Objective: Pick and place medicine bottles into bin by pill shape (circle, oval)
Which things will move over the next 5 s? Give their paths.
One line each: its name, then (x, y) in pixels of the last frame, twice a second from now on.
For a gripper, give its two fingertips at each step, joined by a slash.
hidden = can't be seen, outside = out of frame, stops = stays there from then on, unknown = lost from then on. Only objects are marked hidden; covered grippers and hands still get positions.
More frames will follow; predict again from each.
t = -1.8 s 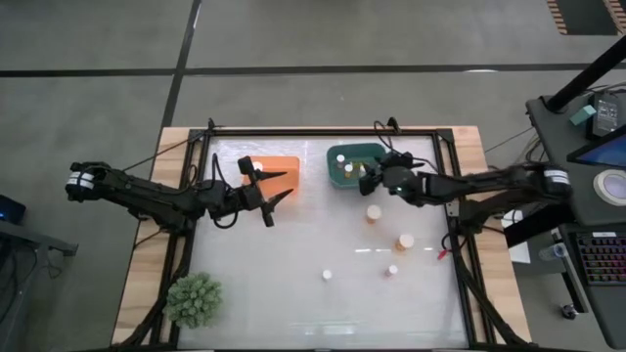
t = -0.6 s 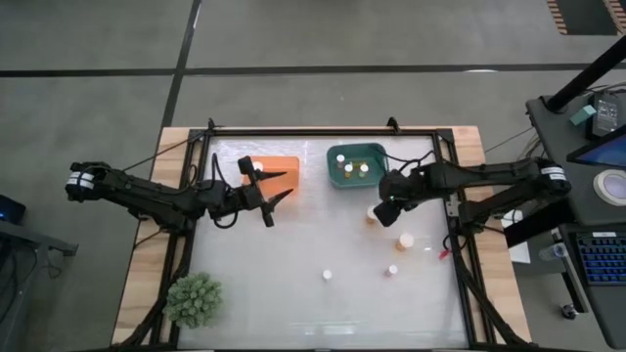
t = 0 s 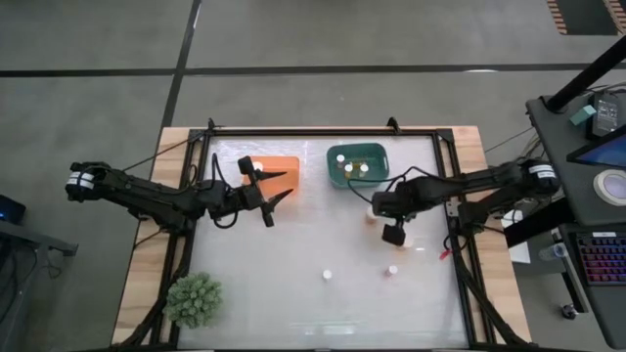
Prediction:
large amber bottle with white cap: (373, 214) (373, 214) (373, 214) (373, 214) (360, 213) (347, 212) (335, 210) (326, 209) (324, 207) stops
robot's left gripper: (287, 173)/(292, 188) (287, 173)/(292, 188) (287, 173)/(292, 188) (286, 171)/(292, 186) (286, 171)/(292, 186) (288, 175)/(293, 190) (297, 188)/(300, 203) (310, 199)/(312, 214) (314, 196)/(318, 216) (317, 196)/(321, 215) (321, 194)/(326, 213)
robot's right gripper: (385, 230)/(390, 211) (378, 229)/(382, 211) (368, 226)/(371, 208) (369, 224)/(371, 211) (369, 223)/(370, 214) (353, 215)/(355, 206) (332, 214)/(333, 204) (321, 212)/(322, 203) stops

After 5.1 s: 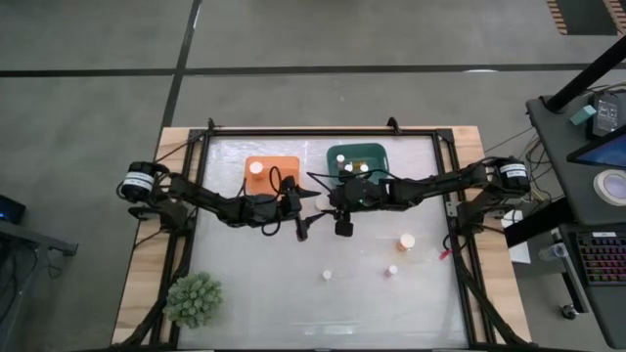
large amber bottle with white cap: (322, 204) (322, 204) (313, 193) (292, 178) (280, 168) stops
robot's left gripper: (321, 194)/(326, 212) (321, 196)/(325, 209) (318, 191)/(322, 202) (286, 168)/(295, 175) (276, 162)/(285, 166) (274, 162)/(284, 166) (272, 162)/(284, 167) (272, 159)/(284, 164) (279, 157)/(289, 162) (281, 164)/(281, 164) (278, 165)/(278, 165)
robot's right gripper: (321, 209)/(321, 199) (321, 209)/(321, 199) (322, 212)/(324, 196) (334, 205)/(337, 189) stops

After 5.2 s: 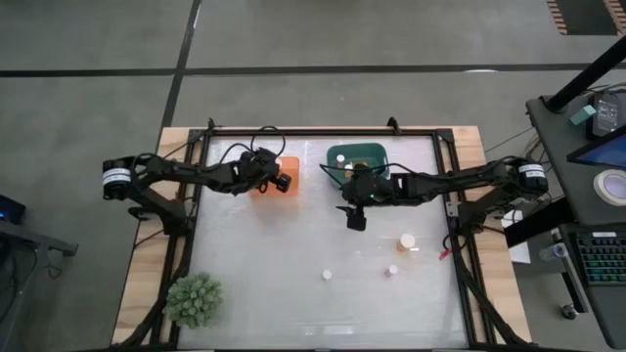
robot's left gripper: (278, 166)/(278, 166) (272, 168)/(272, 168) (276, 164)/(276, 164) (294, 178)/(294, 178) (294, 176)/(294, 176) stops
robot's right gripper: (335, 205)/(338, 189) (335, 205)/(338, 189) (335, 212)/(337, 195) (338, 252)/(336, 234) (337, 279)/(334, 261) (330, 284)/(328, 268) (327, 282)/(325, 268) (325, 281)/(324, 274) (326, 268)/(325, 261) (333, 210)/(333, 203) (354, 164)/(356, 158)

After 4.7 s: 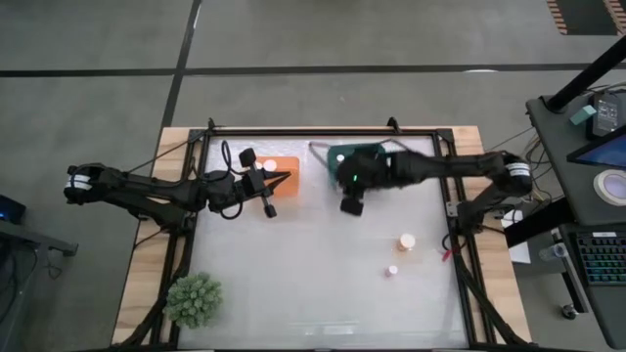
robot's right gripper: (340, 186)/(342, 180) (358, 153)/(361, 147) (369, 153)/(372, 148) (369, 156)/(372, 151) (367, 158)/(371, 151) (366, 156)/(372, 148) (365, 159)/(370, 151) (367, 200)/(370, 193) (373, 242)/(375, 238) (389, 283)/(393, 280) (403, 271)/(409, 268)

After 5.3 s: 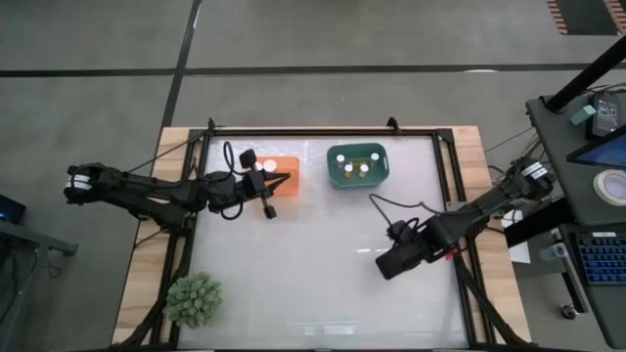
robot's right gripper: (395, 266)/(400, 262) (390, 271)/(396, 266) (388, 277)/(399, 269) (383, 281)/(396, 270) (386, 279)/(399, 268) (386, 277)/(393, 272) (387, 278)/(392, 273) (371, 269)/(376, 264) (361, 242)/(365, 237) (364, 211)/(367, 205) (370, 180)/(373, 175)

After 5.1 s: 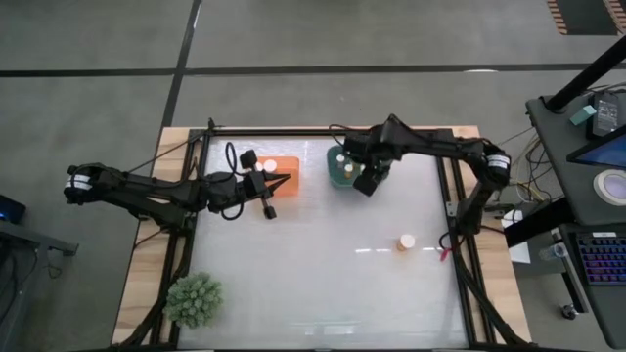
large amber bottle with white cap: (405, 242) (405, 242) (405, 242) (405, 242) (405, 242) (405, 242) (405, 242) (405, 242) hidden (388, 252) (379, 253)
robot's right gripper: (371, 176)/(374, 170) (372, 168)/(375, 163) (369, 171)/(372, 166) (368, 172)/(372, 166) (367, 173)/(373, 165) (367, 174)/(372, 166) (368, 201)/(373, 194) (403, 228)/(405, 224) (423, 238)/(423, 238) (391, 253)/(391, 253) (380, 239)/(380, 239)

